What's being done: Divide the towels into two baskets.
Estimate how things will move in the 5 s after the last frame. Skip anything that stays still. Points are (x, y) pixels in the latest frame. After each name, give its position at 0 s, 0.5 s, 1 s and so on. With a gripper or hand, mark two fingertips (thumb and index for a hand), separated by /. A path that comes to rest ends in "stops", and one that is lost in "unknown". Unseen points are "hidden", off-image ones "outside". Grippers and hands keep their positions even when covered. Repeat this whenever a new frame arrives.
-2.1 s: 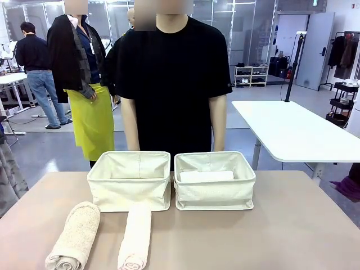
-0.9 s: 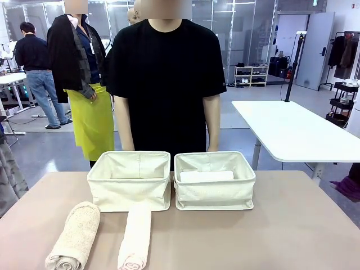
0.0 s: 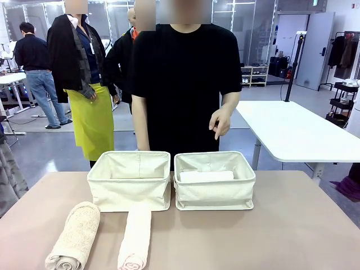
human hand on the left: (151, 167)/(146, 177) (153, 161)/(148, 172) (151, 160)/(146, 171) (149, 159)/(143, 170) (140, 159)/(135, 170) stops
human hand on the right: (210, 129)/(216, 140) (209, 141)/(218, 156) (210, 140)/(218, 155) (210, 140)/(218, 154) (204, 139)/(213, 153) (202, 140)/(212, 154) (202, 141)/(211, 155) stops
robot's left gripper: outside outside outside outside outside (29, 184)/(11, 200) (58, 202)/(35, 212) (74, 213)/(49, 219) (90, 220)/(64, 225) (95, 227)/(69, 229) (91, 230)/(77, 231)

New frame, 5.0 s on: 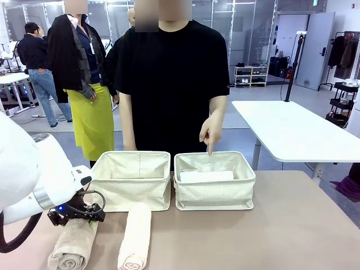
beige rolled towel: (75, 237) (50, 228) (23, 205) (18, 198) (29, 190) (108, 149) (147, 143) (176, 144) (190, 155) (201, 157) (208, 161)
human hand on the left: (138, 160)/(133, 171) (138, 160)/(133, 171) (138, 160)/(133, 171) (138, 160)/(133, 171) (137, 160)/(132, 171) outside outside (131, 163)/(126, 173) (128, 163)/(123, 173) stops
human hand on the right: (201, 141)/(210, 156) (200, 141)/(209, 156) (200, 141)/(209, 155) (200, 141)/(209, 155) (199, 141)/(208, 155) (197, 141)/(206, 155) (197, 141)/(206, 155) (196, 144)/(205, 158) (197, 154)/(204, 165) outside (195, 166)/(199, 176)
robot's left gripper: (91, 230)/(77, 231) (91, 223)/(78, 223) (21, 215)/(19, 210) (19, 212)/(24, 207) (33, 204)/(37, 197) (127, 159)/(133, 151) (166, 141)/(171, 133) (191, 155)/(193, 147) (203, 162)/(204, 155) (215, 163)/(216, 156) (218, 164)/(220, 152)

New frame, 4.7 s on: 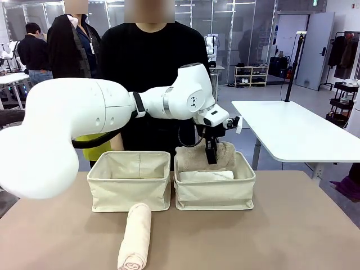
beige rolled towel: (205, 157) (210, 164) (216, 169) stops
human hand on the left: (126, 163)/(121, 174) (126, 163)/(121, 174) (127, 163)/(122, 173) (132, 163)/(127, 173) (137, 162)/(132, 173) (142, 162)/(137, 172) (142, 162)/(137, 172) (138, 162)/(133, 173) (135, 161)/(130, 172) (134, 154)/(130, 164) (136, 139)/(134, 145)
human hand on the right: outside (195, 166)/(199, 176) (195, 165)/(199, 175) outside outside (210, 164)/(214, 175) (211, 164)/(215, 175) (206, 164)/(210, 175) (202, 164)/(206, 174) (205, 164)/(208, 174) (217, 165)/(221, 176)
robot's left gripper: (217, 164)/(218, 152) (217, 163)/(220, 149) (217, 159)/(220, 145) (217, 160)/(220, 146) (217, 160)/(220, 146) (213, 146)/(211, 132) (172, 128)/(165, 117) (83, 167)/(79, 161) (15, 186)/(17, 185) (18, 185)/(19, 184) outside

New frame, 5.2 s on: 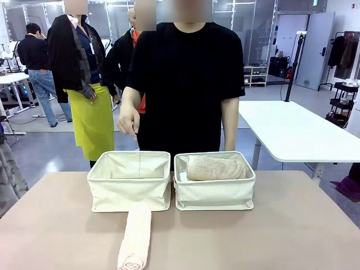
human hand on the left: (137, 133)/(136, 138) (137, 148)/(132, 162) (137, 150)/(132, 164) (137, 147)/(132, 161) (136, 142)/(131, 157) (135, 142)/(131, 157) (134, 144)/(131, 158) (133, 145)/(131, 159) (132, 148)/(130, 162) stops
human hand on the right: (222, 165)/(226, 176) (226, 166)/(230, 177) (226, 166)/(230, 177) (223, 166)/(227, 177) (220, 166)/(223, 177) (215, 166)/(219, 177) (210, 166)/(214, 177) (207, 166)/(211, 177) stops
robot's left gripper: outside outside outside outside outside outside (78, 168)/(65, 183) (127, 214)/(102, 219) (142, 230)/(114, 233) (149, 237)/(121, 240) (148, 242)/(132, 243)

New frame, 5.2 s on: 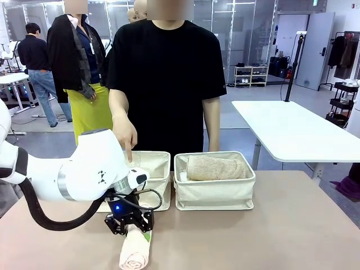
pale pink rolled towel: (137, 236) (127, 219) (99, 175) (110, 156) (113, 156) (124, 158) (131, 167) (133, 185) stops
human hand on the left: (133, 148)/(130, 162) (133, 147)/(130, 161) (133, 147)/(129, 161) (134, 145)/(129, 159) (133, 145)/(128, 159) (131, 145)/(127, 159) (130, 147)/(125, 160) outside outside outside (145, 163)/(140, 174)
human hand on the right: (206, 165)/(210, 176) (206, 165)/(210, 176) (206, 165)/(210, 175) (206, 163)/(210, 174) (204, 162)/(208, 173) (202, 162)/(206, 173) (201, 161)/(205, 172) (202, 162)/(206, 172) (204, 162)/(208, 173) (208, 163)/(212, 173) (215, 161)/(219, 171)
robot's left gripper: (146, 241)/(136, 242) (140, 228)/(128, 228) (99, 180)/(94, 173) (104, 163)/(107, 156) (105, 161)/(109, 154) (119, 163)/(122, 157) (123, 169)/(130, 156) (125, 168)/(132, 154) stops

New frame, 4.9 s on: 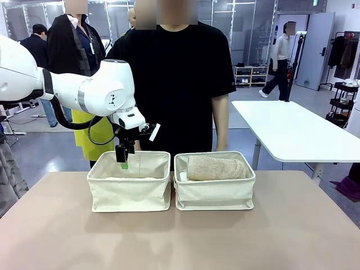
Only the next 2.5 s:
human hand on the left: (144, 164)/(139, 174) (149, 163)/(144, 173) (153, 161)/(147, 172) (155, 158)/(150, 169) (155, 153)/(151, 162) (155, 148)/(152, 155)
human hand on the right: (213, 160)/(217, 171) (222, 161)/(226, 172) (224, 164)/(228, 175) (224, 167)/(228, 177) (218, 167)/(222, 177) (213, 167)/(217, 178)
robot's left gripper: (125, 167)/(132, 153) (107, 151)/(110, 141) (15, 166)/(19, 161) outside outside outside

